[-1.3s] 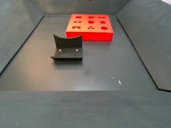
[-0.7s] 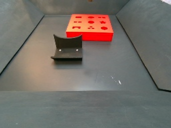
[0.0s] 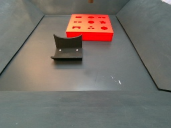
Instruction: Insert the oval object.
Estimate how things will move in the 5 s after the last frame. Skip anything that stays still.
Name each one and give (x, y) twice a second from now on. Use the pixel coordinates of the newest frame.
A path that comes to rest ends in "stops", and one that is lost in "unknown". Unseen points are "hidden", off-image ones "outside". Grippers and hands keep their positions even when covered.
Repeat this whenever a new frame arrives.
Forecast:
brown oval peg: (91, 1) (91, 1) (91, 0) (93, 2) (94, 3) (94, 3) (93, 3) (92, 4) (91, 6) (91, 8) (91, 8)

